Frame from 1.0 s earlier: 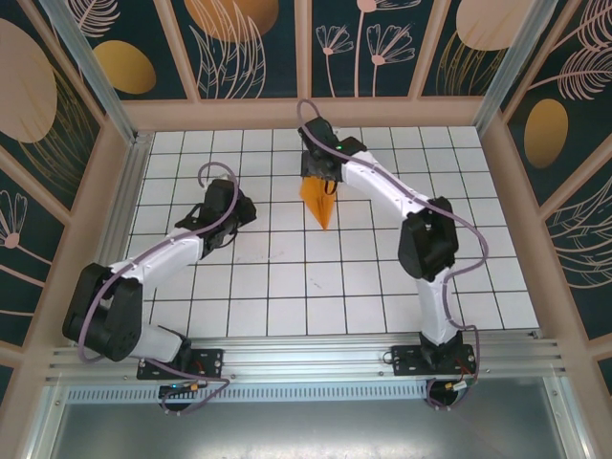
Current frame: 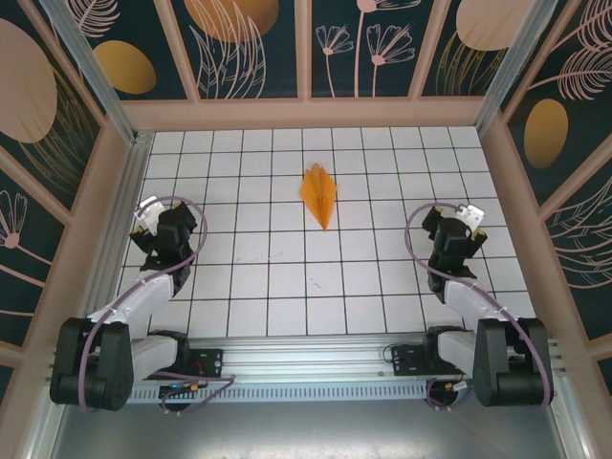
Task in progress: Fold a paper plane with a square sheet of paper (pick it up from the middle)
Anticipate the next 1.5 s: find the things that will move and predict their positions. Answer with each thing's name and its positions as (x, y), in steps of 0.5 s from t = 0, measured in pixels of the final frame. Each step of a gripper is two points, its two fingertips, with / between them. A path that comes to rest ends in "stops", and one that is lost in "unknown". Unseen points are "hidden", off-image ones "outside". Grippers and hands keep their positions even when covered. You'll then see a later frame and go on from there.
robot's left gripper: (142, 226)/(173, 207) (154, 227)/(188, 217) (158, 215)/(192, 207) (157, 213)/(192, 205)
robot's right gripper: (442, 210)/(474, 227) (422, 207)/(455, 216) (418, 204)/(451, 211) (418, 204)/(450, 211)

